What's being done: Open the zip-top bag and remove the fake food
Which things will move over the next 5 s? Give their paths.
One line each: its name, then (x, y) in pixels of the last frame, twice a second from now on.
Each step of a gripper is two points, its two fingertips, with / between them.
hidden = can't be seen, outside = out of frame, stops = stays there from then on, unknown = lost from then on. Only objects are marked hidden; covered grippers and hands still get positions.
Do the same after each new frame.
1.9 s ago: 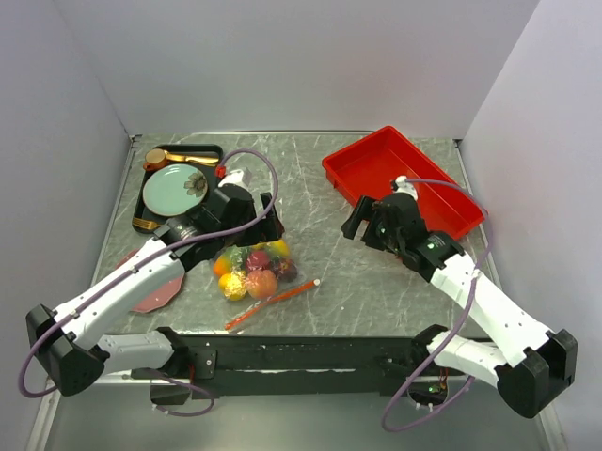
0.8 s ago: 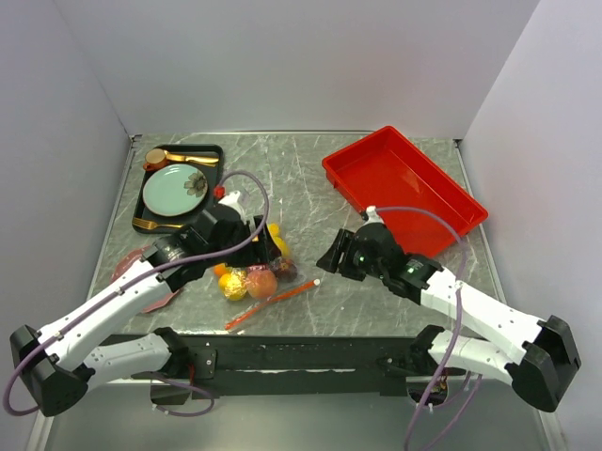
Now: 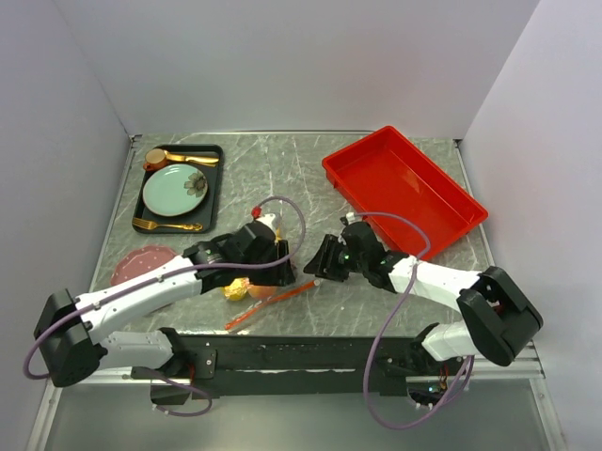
dark fake grapes: hidden (233, 241) (233, 241) (233, 242) (236, 245) (238, 247) (238, 248) (238, 248) (239, 249) stops
long yellow fake vegetable: (264, 234) (264, 234) (264, 234) (264, 236) (268, 238) (271, 240) (272, 241) (273, 241) (273, 243) (275, 245) (276, 248)
robot's left gripper: (278, 279)/(295, 279) (289, 283)/(305, 286) (294, 282)/(310, 287) (301, 273)/(316, 282) (303, 259)/(316, 269) (300, 260)/(311, 271) (302, 266)/(312, 278) (304, 265)/(310, 271) (306, 269)/(306, 269) (308, 273)/(308, 273) (305, 277)/(305, 277)

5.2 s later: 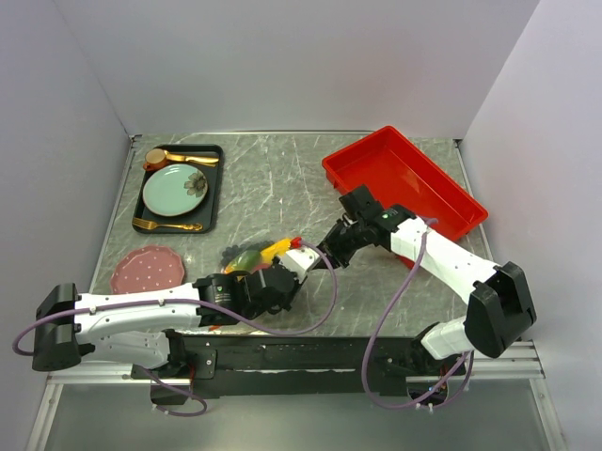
clear zip-top bag with orange zipper: (268, 278) (268, 279) (268, 281) (268, 282) (270, 282) (272, 283) (278, 279) (288, 270) (295, 264) stops
fake peach: hidden hidden hidden hidden hidden (266, 289) hidden (298, 268) (301, 266) (303, 266) (304, 272)
dark purple fake plum: hidden hidden hidden hidden hidden hidden (306, 261) (312, 252) (318, 245) (320, 247) (318, 257)
yellow fake pear: hidden hidden hidden hidden hidden hidden (261, 294) (273, 290) (285, 286) (287, 285) hidden
red fake apple: (263, 272) (263, 273) (263, 274) (264, 274) (266, 274) (268, 274) (277, 269) (289, 258) (297, 253) (300, 253) (298, 257)
green-orange fake mango: (242, 263) (242, 263) (241, 264) (240, 265) (243, 267) (246, 269) (255, 270) (266, 262) (273, 256) stops
dark fake grapes: (241, 253) (241, 253) (241, 253) (241, 253) (242, 254) (243, 256) (249, 258) (258, 253) (264, 249) stops
long yellow fake vegetable: (276, 249) (276, 250) (277, 251) (277, 251) (278, 250) (280, 250) (284, 244) (292, 235) (297, 229) stops
yellow-green fake lemon: hidden hidden (282, 260) (282, 262) (285, 261) (287, 260) (294, 252) (303, 241) (309, 235) (312, 236) (312, 242)
robot's left gripper: (300, 281)/(300, 281) (298, 282)/(298, 282) (300, 286)/(300, 286) (303, 290)/(303, 290) (303, 293)/(303, 293) (302, 299)/(302, 299) (291, 302)/(291, 302) (285, 305)/(285, 305) (283, 309)/(283, 309) (278, 318)/(284, 320) (287, 289)/(302, 293)
robot's right gripper: (306, 263)/(309, 267) (305, 268)/(312, 277) (299, 281)/(305, 289) (301, 286)/(301, 286) (305, 287)/(305, 287) (311, 284)/(311, 284) (325, 265)/(325, 265) (338, 250)/(338, 250) (343, 236)/(343, 236) (345, 235)/(345, 235) (342, 252)/(342, 252)

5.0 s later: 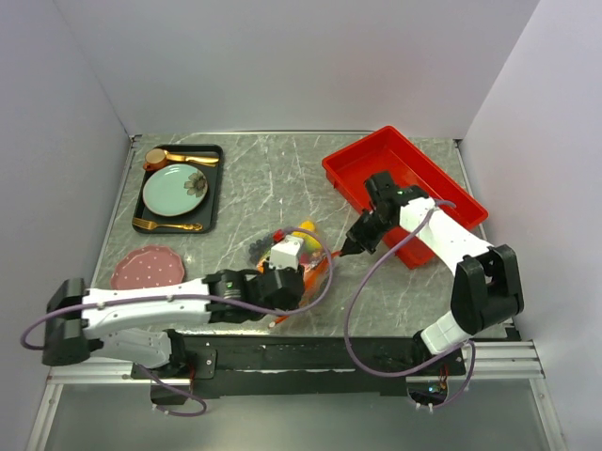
clear zip-top bag with orange zipper: (293, 266) (293, 266) (293, 264) (293, 263) (293, 263) (296, 262) (301, 261) (297, 257) (291, 258) (277, 260) (272, 260)
fake peach: (304, 272) hidden hidden hidden hidden (311, 276) (316, 277) (314, 273) (304, 276) (291, 270) (290, 271)
yellow fake pear: hidden hidden hidden hidden hidden (281, 285) (286, 281) (284, 278) (275, 284) (265, 283) (263, 282)
red fake apple: (298, 257) hidden hidden hidden hidden hidden hidden (300, 253) (293, 257) (281, 251) hidden
green-orange fake mango: (271, 256) (272, 256) (271, 255) (271, 254) (272, 254) (273, 255) (277, 260) (276, 259) (267, 260) (250, 264) (246, 263)
dark fake grapes: (263, 247) (263, 245) (263, 244) (263, 243) (264, 243) (267, 243) hidden (263, 252) (257, 256) (238, 261) (233, 261)
long yellow fake vegetable: (301, 232) (299, 234) (297, 231) (296, 230) (296, 229) (296, 227) hidden (298, 225) (290, 227) (272, 229) hidden
yellow-green fake lemon: (312, 242) hidden hidden hidden hidden hidden (314, 236) (306, 232) (299, 232) hidden (281, 231)
robot's left gripper: (289, 287)/(301, 291) (297, 278)/(304, 281) (301, 280)/(308, 283) (306, 280)/(306, 281) (300, 277)/(310, 282) (307, 275)/(307, 275) (309, 247)/(309, 247) (297, 237)/(297, 237) (278, 251)/(278, 251) (275, 256)/(275, 256) (275, 255)/(275, 255)
robot's right gripper: (340, 254)/(340, 254) (337, 251)/(337, 251) (336, 250)/(336, 250) (335, 248)/(335, 248) (335, 246)/(335, 246) (334, 245)/(334, 245) (346, 226)/(358, 236) (305, 262)/(316, 265) (300, 262)/(311, 263) (285, 254)/(300, 254) (281, 262)/(298, 260)

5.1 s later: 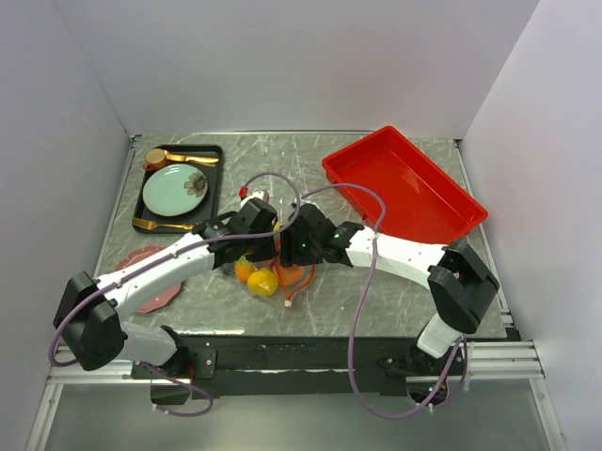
clear zip-top bag with orange zipper: (272, 260) (268, 259) (266, 258) (263, 255) stops
fake peach: (290, 272) (290, 272) (287, 270) (286, 265) (293, 265) (324, 227) (373, 177) (367, 184) (367, 186) stops
dark fake grapes: (232, 261) (229, 259) (227, 258) (223, 257) stops
yellow-green fake lemon: (281, 231) (281, 230) (279, 229) (273, 227) stops
robot's left gripper: (276, 253)/(276, 253) (276, 252)/(276, 252) (274, 251)/(274, 251) (269, 243)/(269, 243) (271, 242)/(271, 242) (272, 242)/(272, 242) (276, 242)/(276, 242) stops
robot's right gripper: (281, 262)/(299, 260) (278, 272)/(303, 268) (276, 270)/(299, 266) (279, 264)/(301, 260) (287, 265)/(310, 261) (316, 229)/(339, 232) (366, 168)/(388, 181) (346, 195)/(366, 207) (284, 243)/(300, 250) (275, 240)/(292, 251) (274, 244)/(292, 255)

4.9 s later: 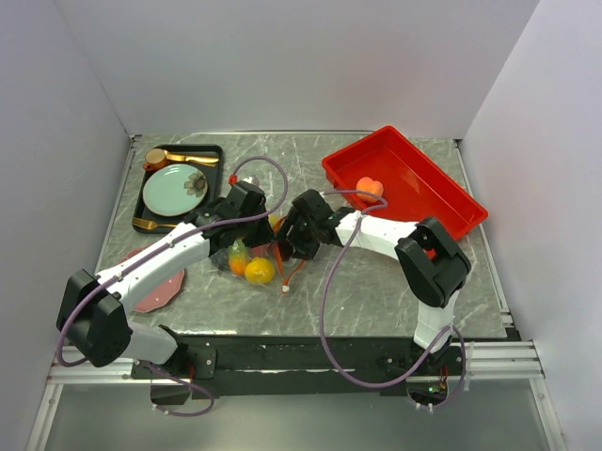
clear zip-top bag with orange zipper: (262, 252) (263, 251) (264, 251) (265, 251) (271, 250) (282, 251) (284, 254) (283, 254) (281, 254) stops
dark purple fake plum: (284, 248) (287, 251) (331, 222) (397, 205) (405, 224) hidden (418, 224) stops
yellow fake pear: (260, 271) (260, 270) (262, 270) (262, 269) (268, 269) (281, 273) (284, 275) (285, 275) (286, 278) (288, 282) (294, 281)
red fake apple: (262, 248) (261, 247) (261, 247) (262, 246) (267, 246) (278, 248) (282, 250) (282, 249) (283, 250) (286, 253) (287, 254)
green-orange fake mango: (239, 257) (239, 257) (240, 257) (240, 257) (247, 258) (259, 261) (263, 263) stops
dark fake grapes: (221, 255) (221, 255) (221, 255) (221, 254) (228, 255) (241, 258) (244, 260) (244, 260) hidden hidden hidden
yellow-green fake lemon: (271, 223) (270, 222) (270, 222) (270, 222) (271, 222) hidden hidden (290, 228) stops
robot's left gripper: (277, 238)/(277, 238) (272, 237)/(272, 237) (272, 239)/(272, 239) (277, 236)/(277, 236) (293, 236)/(293, 236) (311, 236)/(311, 236) (292, 242)/(310, 238) (276, 264)/(276, 264) (275, 271)/(275, 271) (277, 274)/(277, 274) (271, 277)/(271, 277)
robot's right gripper: (274, 243)/(292, 255) (284, 250)/(294, 256) (330, 210)/(340, 218) (400, 200)/(409, 211) (376, 207)/(389, 217) (311, 244)/(316, 247) (300, 252)/(304, 255) (295, 254)/(302, 259) (287, 264)/(303, 273) (282, 273)/(301, 280) (290, 271)/(305, 276)

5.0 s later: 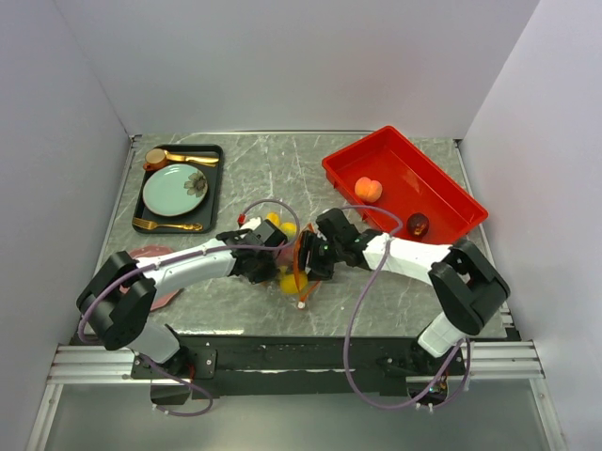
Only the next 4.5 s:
yellow fake pear: (293, 282) (315, 266) (340, 255) (383, 226) (404, 205) (389, 193) (391, 182) stops
red fake apple: (287, 255) (295, 245) (301, 245) (304, 244) (304, 244) (304, 244) (304, 245) (306, 247) (307, 244) (311, 243)
robot's left gripper: (271, 277)/(271, 277) (271, 276)/(271, 276) (274, 273)/(274, 273) (281, 266)/(281, 266) (281, 256)/(282, 256) (288, 233)/(288, 233) (291, 234)/(291, 234) (290, 243)/(290, 243) (295, 251)/(295, 251) (290, 252)/(290, 252)
robot's right gripper: (289, 272)/(305, 277) (313, 250)/(328, 258) (328, 253)/(343, 262) (381, 219)/(395, 232) (409, 190)/(428, 212) (354, 221)/(361, 226) (316, 245)/(322, 251) (302, 237)/(315, 252) (299, 238)/(313, 253) (304, 238)/(315, 248)

